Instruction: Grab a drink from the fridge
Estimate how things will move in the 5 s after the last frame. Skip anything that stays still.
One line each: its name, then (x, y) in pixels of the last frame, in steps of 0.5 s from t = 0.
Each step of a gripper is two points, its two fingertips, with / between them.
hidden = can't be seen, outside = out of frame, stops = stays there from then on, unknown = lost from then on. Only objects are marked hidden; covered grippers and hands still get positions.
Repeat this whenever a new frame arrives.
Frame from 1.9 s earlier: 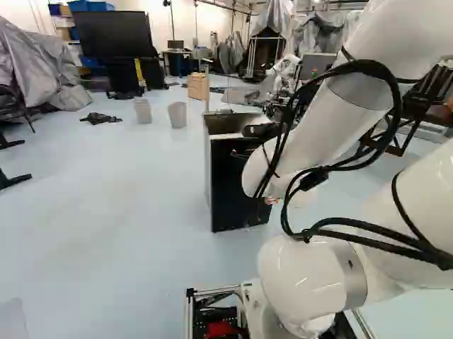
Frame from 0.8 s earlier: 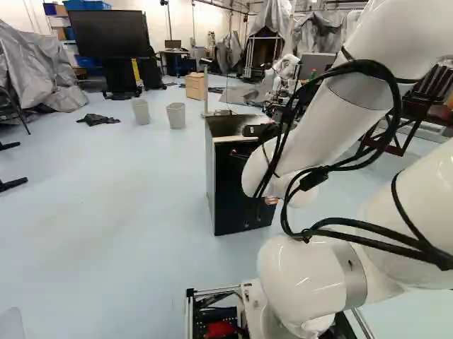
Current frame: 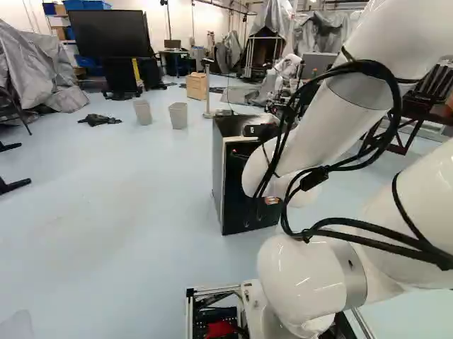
black mini fridge door: (256, 185) (263, 185) stops
robot's right gripper: (234, 152)/(265, 151) (234, 152)/(265, 151) (232, 152)/(263, 151) (230, 151)/(260, 151) (231, 150)/(262, 154) (236, 153)/(266, 160) (237, 156)/(267, 164) (233, 157)/(263, 165) (231, 150)/(259, 159) (229, 144)/(255, 155) (230, 144)/(255, 156)

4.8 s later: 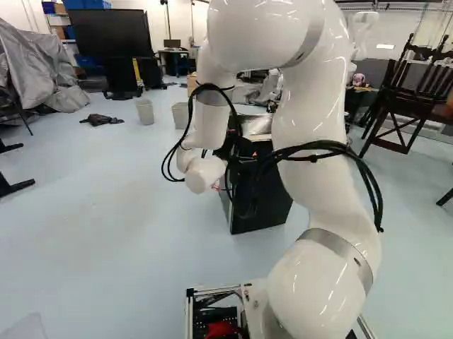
robot's right gripper: (229, 143)/(254, 154) (232, 144)/(256, 156) (234, 144)/(257, 157) (234, 143)/(256, 156) (234, 147)/(256, 159) (235, 146)/(257, 159) (236, 146)/(258, 159) (237, 146)/(259, 159) (239, 146)/(260, 159) stops

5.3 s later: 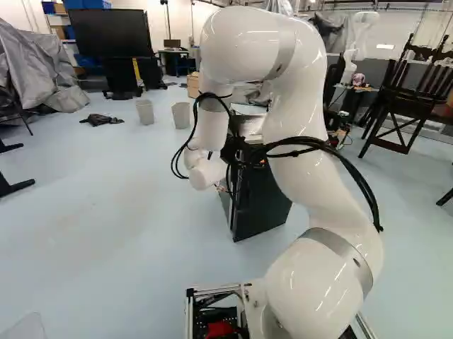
black mini fridge door: (268, 190) (268, 190) (269, 191) (270, 193) (272, 196) (276, 200) (279, 203) (280, 204) (280, 204) (281, 205) (284, 206)
robot's right gripper: (240, 149)/(263, 161) (242, 150)/(266, 162) (244, 151)/(269, 164) (248, 154)/(274, 167) (256, 158)/(282, 171) (262, 165)/(291, 177) (262, 171)/(294, 181) (260, 171)/(292, 181) (262, 170)/(294, 181) (268, 167)/(298, 181) (282, 167)/(310, 183)

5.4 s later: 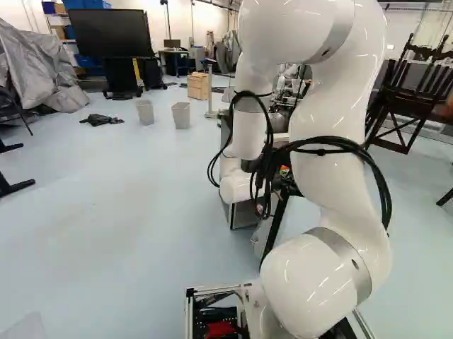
black mini fridge door: (287, 207) (296, 210) (306, 211) (317, 211) (326, 211) (330, 210) stops
robot's right gripper: (292, 167)/(320, 186) (310, 169)/(336, 191) (329, 172)/(353, 197) (349, 176)/(369, 204) (367, 178)/(383, 207) (382, 177)/(393, 207) (393, 177)/(401, 206) (388, 175)/(401, 204) (372, 169)/(396, 196) (351, 163)/(382, 185) (327, 159)/(361, 177)

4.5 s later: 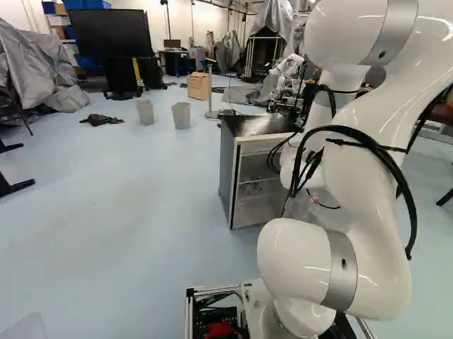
robot's right gripper: (351, 163)/(382, 185) (327, 159)/(361, 177) (304, 158)/(339, 170) (284, 156)/(317, 164) (268, 159)/(297, 163) (262, 160)/(291, 164) (265, 160)/(293, 164) (272, 159)/(301, 165) (282, 160)/(313, 168) (294, 163)/(325, 173) (304, 165)/(336, 178)

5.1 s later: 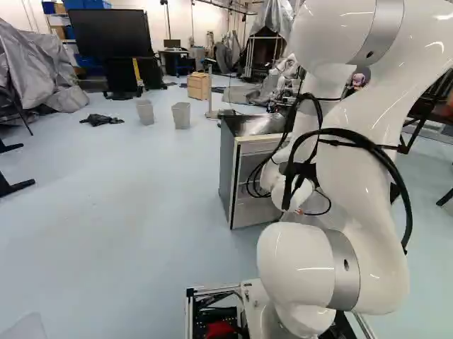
robot's right gripper: (306, 165)/(338, 178) (309, 165)/(341, 179) (306, 163)/(336, 176) (305, 163)/(333, 177) (302, 161)/(329, 176) (303, 162)/(329, 177) (303, 165)/(328, 181) (306, 162)/(331, 179) stops

